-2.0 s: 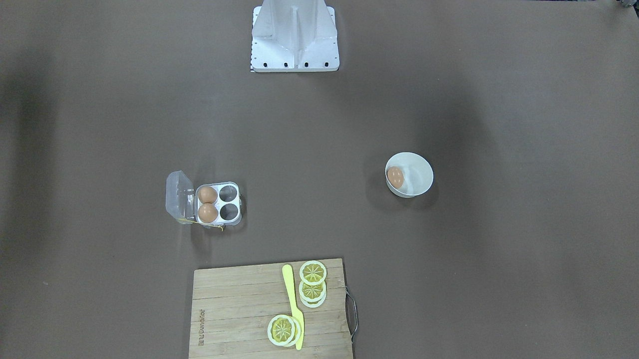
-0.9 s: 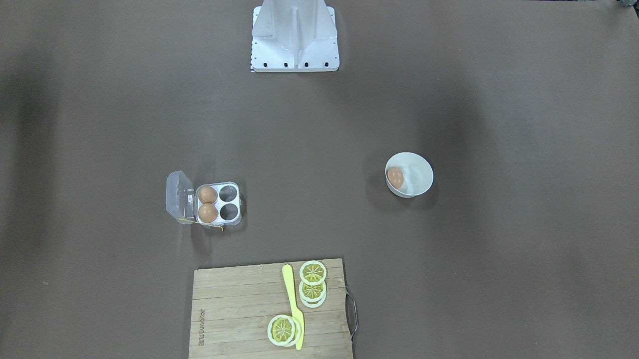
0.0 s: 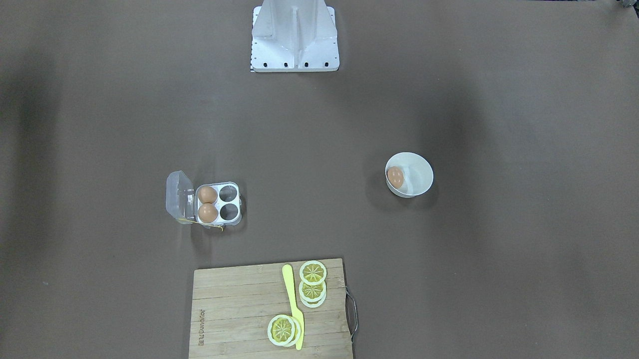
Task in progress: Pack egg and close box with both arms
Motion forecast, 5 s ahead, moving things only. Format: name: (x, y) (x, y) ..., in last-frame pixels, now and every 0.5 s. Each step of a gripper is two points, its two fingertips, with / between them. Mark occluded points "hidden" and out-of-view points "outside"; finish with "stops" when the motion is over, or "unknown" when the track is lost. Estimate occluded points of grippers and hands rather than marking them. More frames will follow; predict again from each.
robot's left gripper: outside outside outside outside outside (610, 188)/(565, 184) (520, 172)/(481, 173) (458, 169)/(421, 169) (437, 168)/(406, 167) (429, 176)/(401, 175) (423, 176)/(396, 174)

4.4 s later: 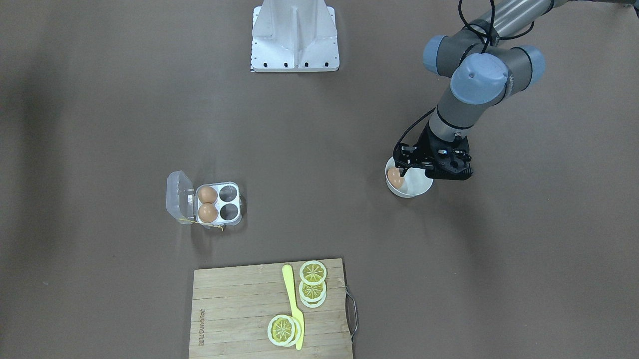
robot's left gripper: (430, 175)/(402, 174) (424, 176)/(397, 174) (419, 175)/(392, 173) (416, 176)/(389, 174) (415, 176)/(388, 174) (411, 173)/(384, 171) (409, 173)/(383, 170) (409, 173)/(384, 171) (405, 173)/(387, 172) (404, 173)/(388, 171) (410, 175)/(393, 173)

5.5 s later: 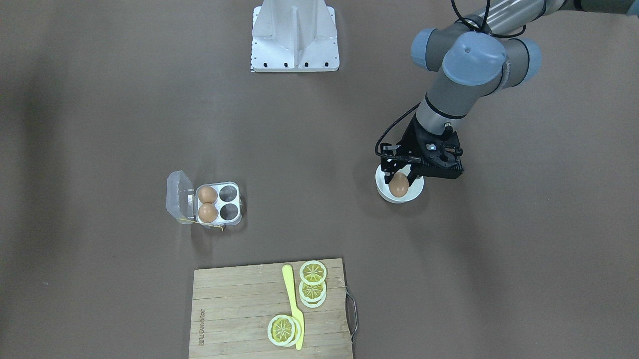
brown egg: (398, 185) (331, 188) (276, 190) (249, 189) (223, 189) (224, 192) (225, 194) (224, 195) (223, 196) (226, 203) (228, 208)
robot's left gripper: (405, 184)/(387, 181) (346, 200)/(327, 197) (270, 187)/(251, 183) (233, 186)/(213, 182) (232, 189)/(213, 186) (234, 192)/(214, 190) (236, 196)/(217, 194) (233, 196)/(214, 193) (232, 194)/(213, 191) (235, 194)/(214, 192) (241, 191)/(205, 186)

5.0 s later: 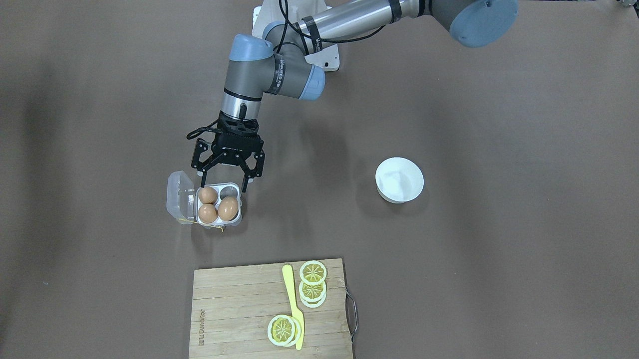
robot's left gripper: (241, 191)/(205, 186) (239, 194)/(201, 188) (265, 208)/(224, 201) (343, 195)/(302, 191) (438, 172)/(394, 169) (489, 169)/(444, 164) (492, 172)/(447, 168) (492, 174)/(447, 170) stops
robot's right gripper: outside outside outside outside outside (43, 195)/(21, 198) (93, 205)/(93, 205) (128, 201)/(128, 201) (148, 199)/(148, 199) (166, 197)/(166, 197) (205, 188)/(205, 188)

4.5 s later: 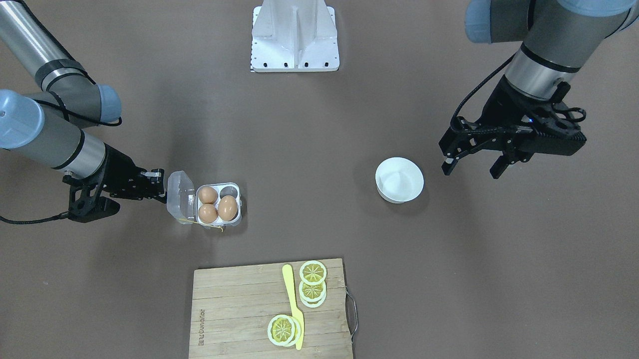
robot's left gripper: (491, 176)/(447, 172) (494, 177)/(449, 173) (499, 177)/(454, 174) (502, 176)/(458, 173) (506, 174)/(462, 171) (579, 179)/(531, 178) outside/(626, 173) outside outside outside outside
robot's right gripper: (169, 197)/(169, 197) (209, 187)/(209, 187) (240, 179)/(240, 179) (197, 183)/(197, 183) (110, 195)/(94, 195) (11, 186)/outside outside outside outside outside outside

